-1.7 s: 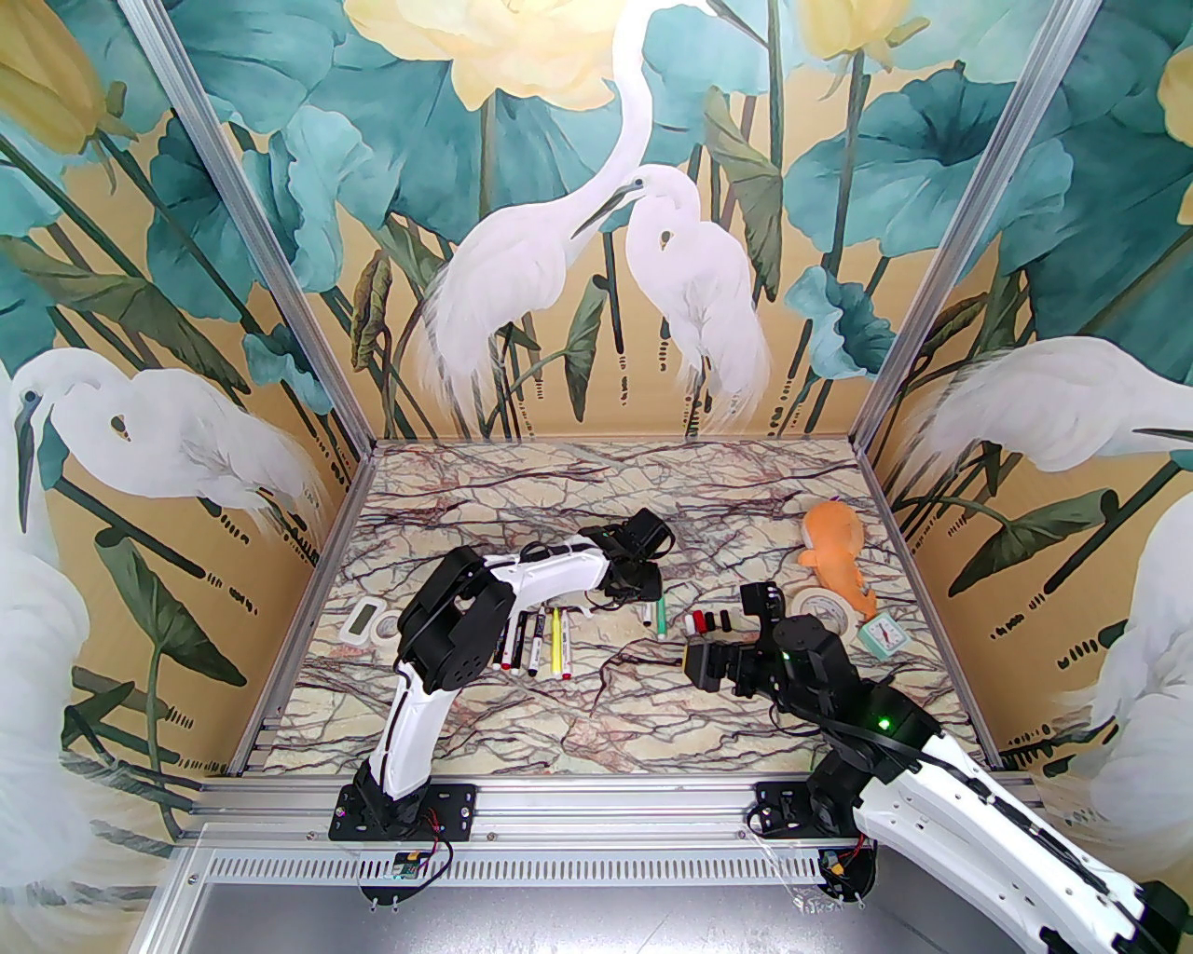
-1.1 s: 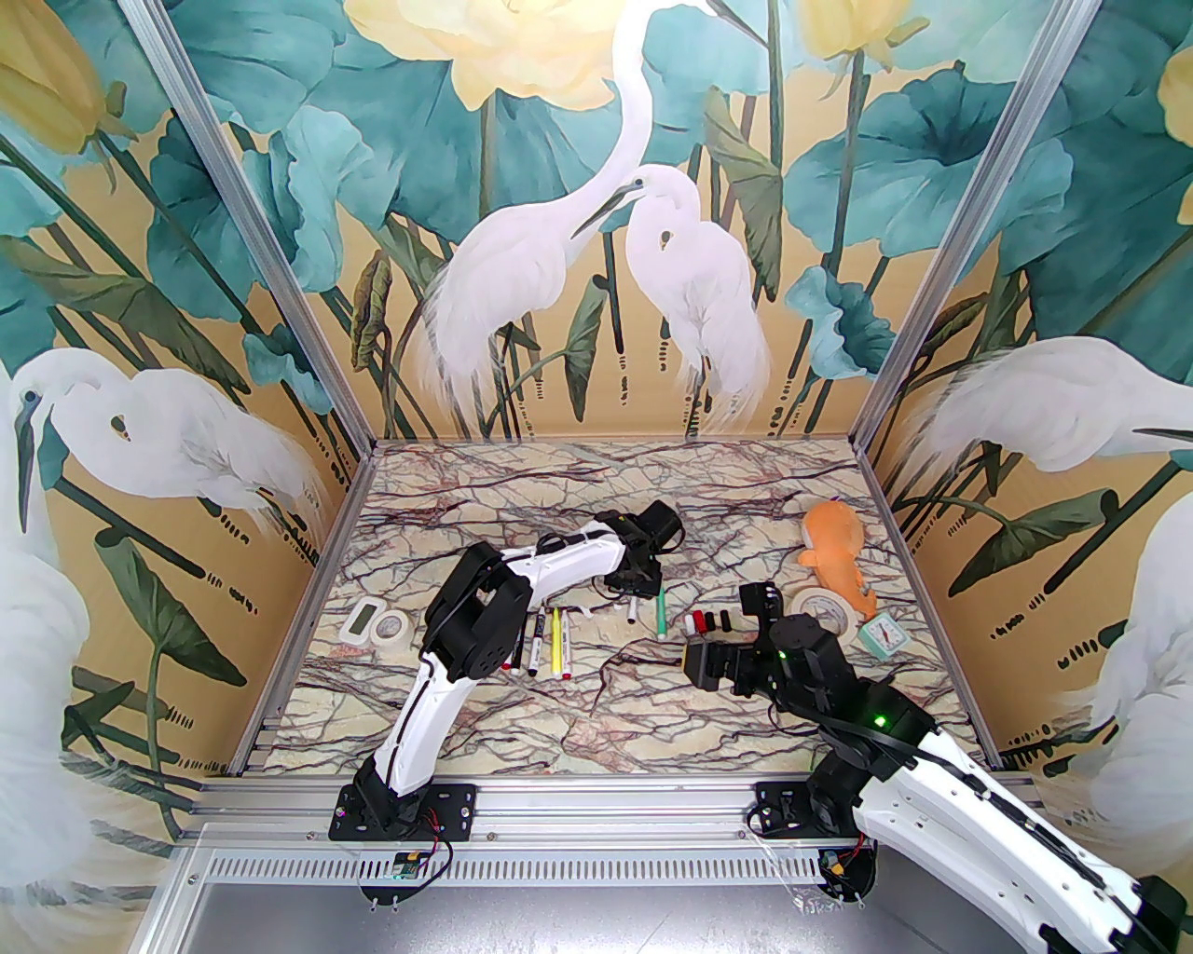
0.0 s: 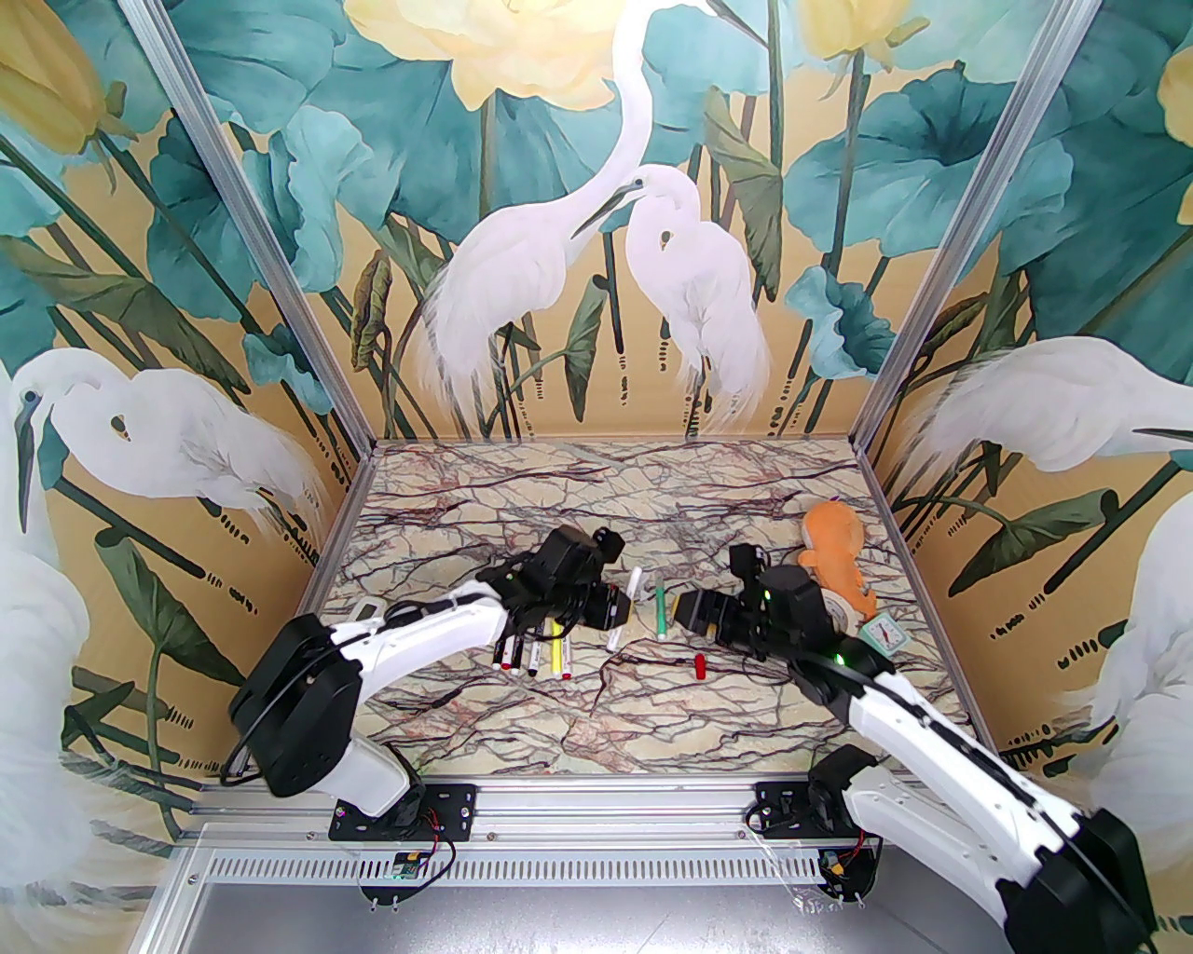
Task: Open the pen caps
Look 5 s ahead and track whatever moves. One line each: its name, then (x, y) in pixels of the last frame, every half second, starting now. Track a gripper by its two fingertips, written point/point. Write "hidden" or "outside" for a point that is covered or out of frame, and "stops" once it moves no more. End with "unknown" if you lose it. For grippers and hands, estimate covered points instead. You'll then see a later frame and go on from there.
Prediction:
white pen: (624, 611) (637, 627) (647, 638) (651, 639) (653, 638) (654, 638) (652, 640) (649, 643) (649, 647) (640, 646) (620, 635)
white pen cap: (634, 579) (650, 595) (662, 604) (665, 606) (666, 605) (667, 605) (667, 605) (672, 588) (688, 550) (697, 527) hidden
left gripper: (623, 604)/(628, 611) (637, 619)/(642, 626) (648, 629)/(654, 636) (653, 630)/(659, 637) (657, 629)/(662, 636) (662, 630)/(667, 637) (664, 632)/(669, 639) (663, 635)/(668, 643) (661, 645)/(667, 652) (652, 645)/(658, 653) (632, 633)/(638, 641)
right gripper: (673, 615)/(680, 594) (658, 601)/(665, 579) (649, 593)/(656, 570) (650, 593)/(658, 572) (653, 593)/(660, 576) (654, 590)/(659, 579) (652, 588)/(656, 581) (657, 576)/(661, 568) (677, 548)/(681, 540) (694, 556)/(698, 549) (704, 618)/(708, 611)

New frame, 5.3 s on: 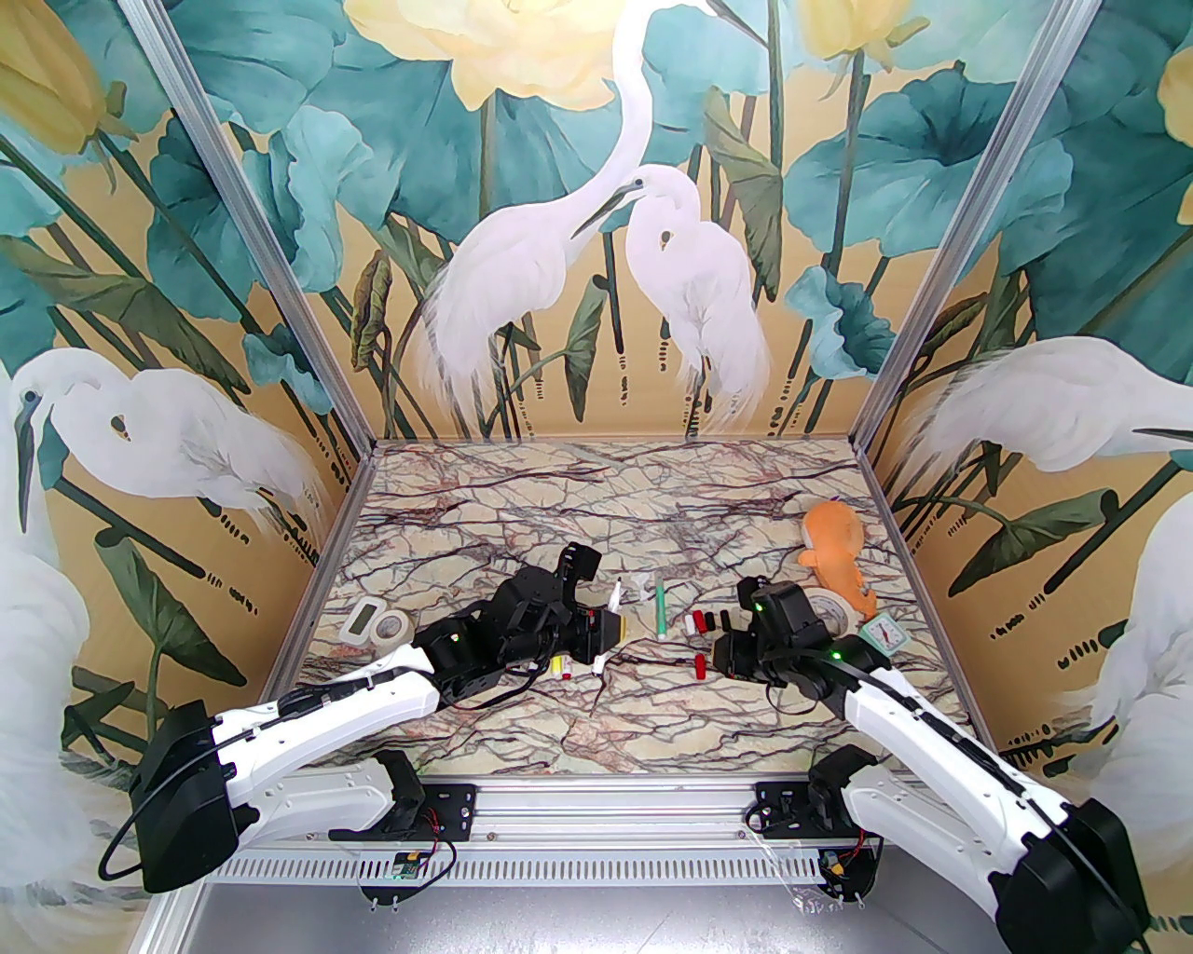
white pen: (608, 628) (604, 626) (602, 627) (602, 628) (602, 631) (599, 629) (592, 633) (585, 639) stops
left gripper: (621, 626)/(626, 634) (614, 625)/(621, 631) (610, 625)/(617, 631) (610, 628)/(617, 633) (608, 629)/(615, 635) (600, 628)/(609, 632) (592, 633)/(601, 636) (583, 639)/(593, 641) (578, 638)/(596, 640) (582, 631)/(607, 633) (623, 604)/(649, 605)
right gripper: (710, 656)/(714, 648) (710, 658)/(715, 652) (708, 662)/(715, 658) (706, 666)/(715, 663) (704, 667)/(719, 663) (697, 655)/(711, 645) (688, 648)/(699, 632) (680, 643)/(688, 622) (680, 645)/(688, 624) stops

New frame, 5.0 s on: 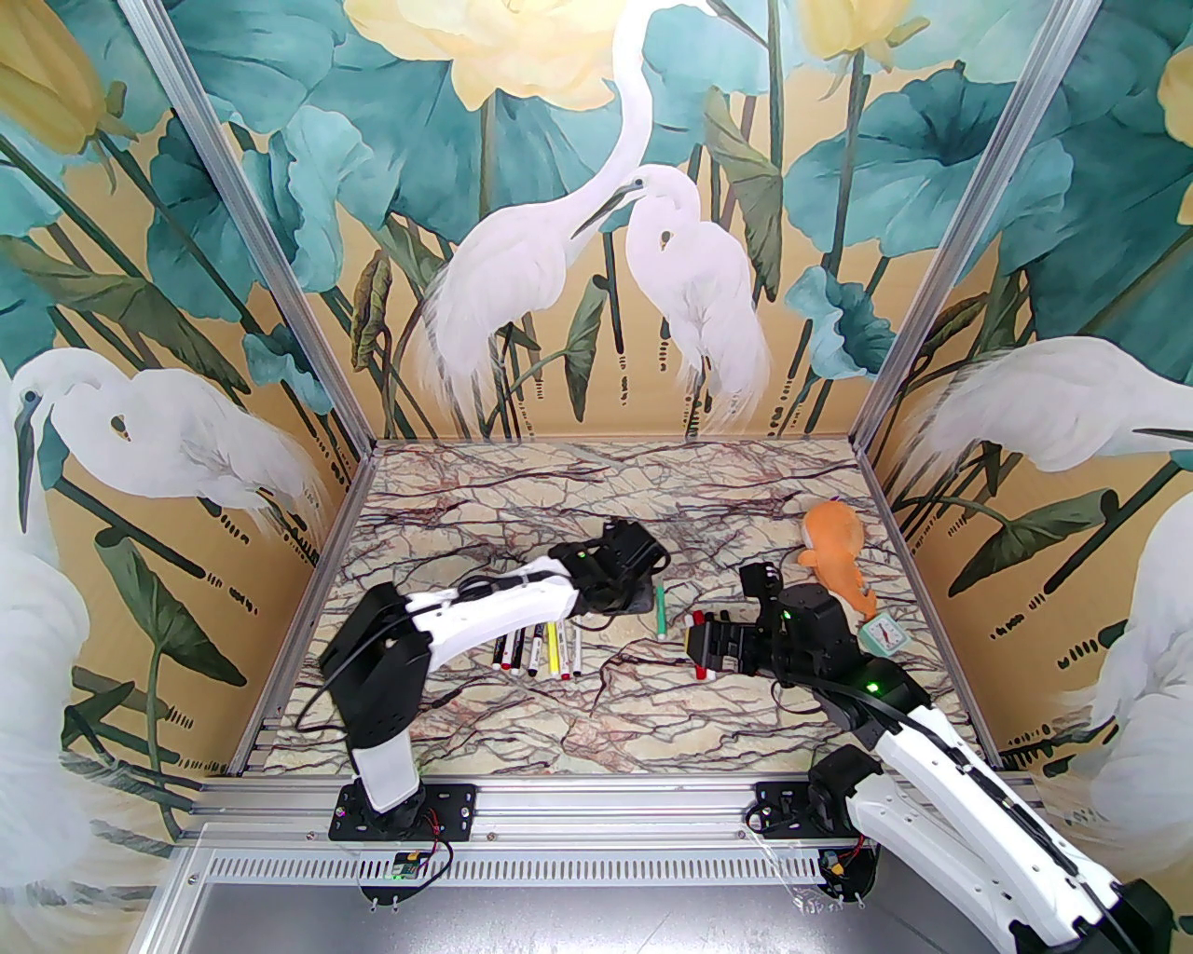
green pen: (660, 609) (660, 609) (660, 609) (658, 610) (652, 617) (646, 624) (642, 630) (649, 630) stops
left gripper: (621, 604)/(647, 606) (651, 602)/(676, 602) (651, 604)/(672, 604) (654, 606)/(663, 606) (651, 608)/(659, 611) (648, 611)/(654, 616) (646, 613)/(652, 620) (654, 613)/(659, 620) (660, 615)/(665, 623) stops
right gripper: (686, 650)/(693, 630) (695, 656)/(703, 634) (695, 656)/(703, 634) (694, 655)/(702, 632) (682, 634)/(690, 613) (670, 614)/(678, 593) (659, 596)/(667, 575) (654, 591)/(661, 572) (652, 588)/(659, 572) stops

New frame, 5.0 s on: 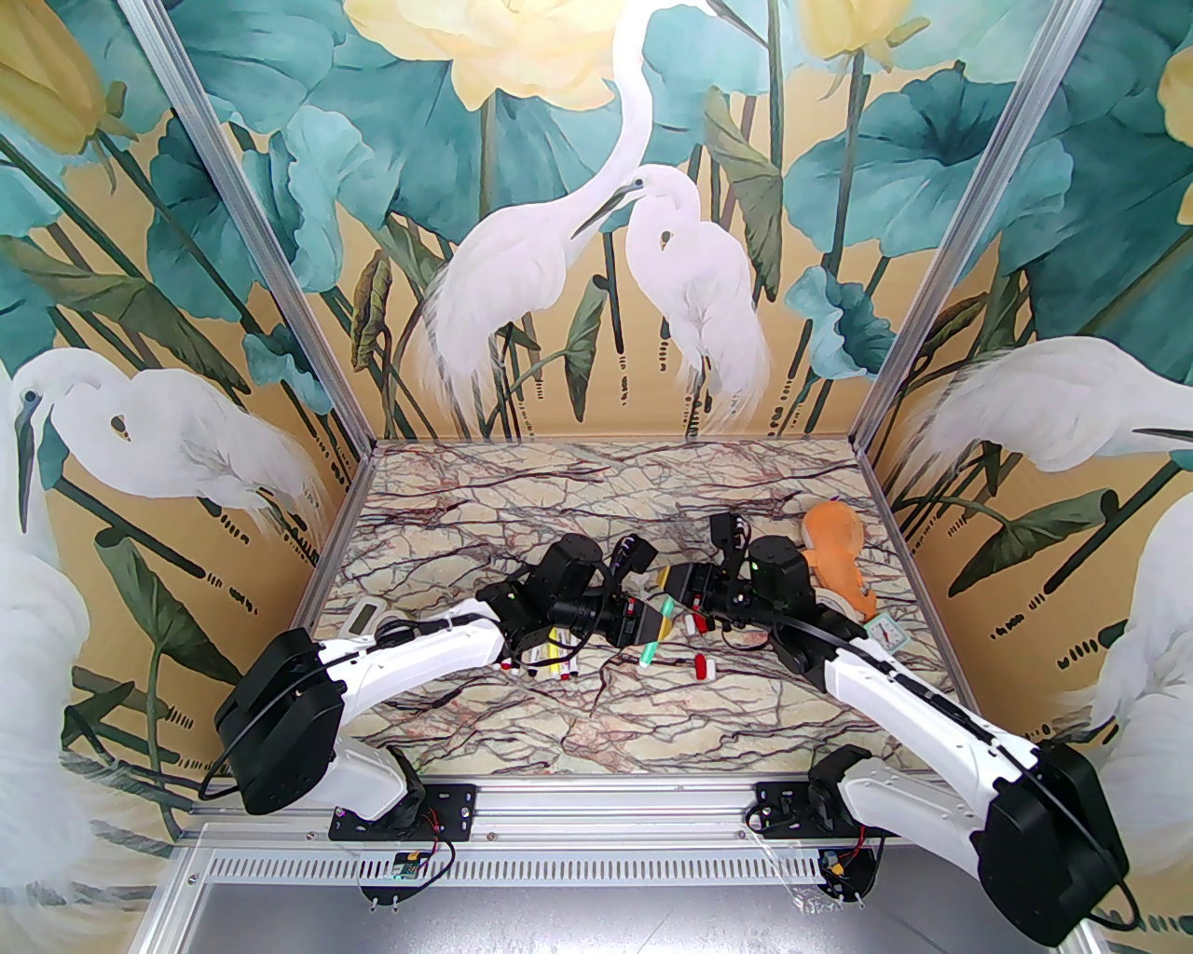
green pen: (658, 632) (653, 634) (649, 636) (640, 636) (615, 632) (617, 632) (620, 632) (621, 632) (618, 632) (608, 633) (599, 636)
translucent pen cap: (671, 596) (680, 586) (688, 575) (695, 566) hidden hidden hidden hidden (719, 667) stops
left gripper: (665, 622)/(671, 630) (660, 628)/(666, 635) (655, 633)/(660, 640) (646, 636)/(651, 643) (623, 630)/(628, 637) (624, 629)/(629, 636) (625, 629)/(631, 636) (627, 630)/(633, 637) (624, 630)/(630, 637) (610, 631)/(618, 636) (596, 636)/(605, 639)
right gripper: (658, 581)/(662, 574) (669, 577)/(673, 569) (681, 572)/(684, 565) (695, 584)/(699, 577) (719, 658)/(725, 652) (717, 663)/(724, 658) (715, 666)/(723, 662) (713, 667)/(725, 663) (707, 653)/(719, 645) (694, 638)/(702, 621) (683, 632)/(691, 612)

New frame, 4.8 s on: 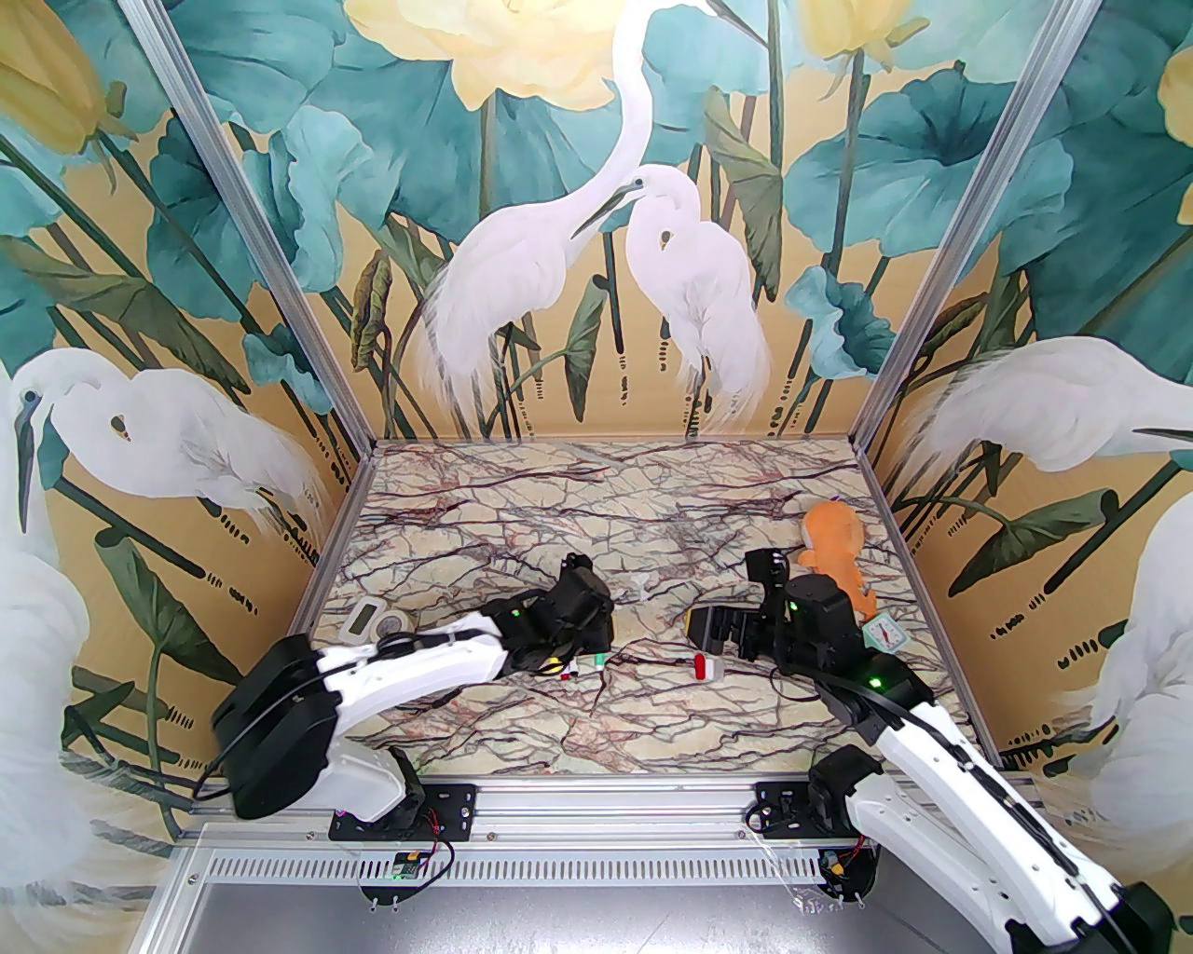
left gripper: (598, 632)/(608, 635) (593, 643)/(602, 645) (587, 648)/(596, 648) (583, 647)/(604, 648) (542, 618)/(557, 628) (500, 589)/(511, 607) (466, 568)/(474, 591) (467, 569)/(474, 591) (471, 549)/(479, 569) stops
right gripper: (684, 632)/(692, 611) (682, 634)/(690, 613) (680, 635)/(688, 615) (680, 635)/(688, 615) (689, 621)/(696, 600) (698, 606)/(704, 584) (706, 594)/(712, 572) (723, 577)/(728, 555) (743, 561)/(749, 541) (750, 562)/(756, 544) (754, 563)/(760, 544)

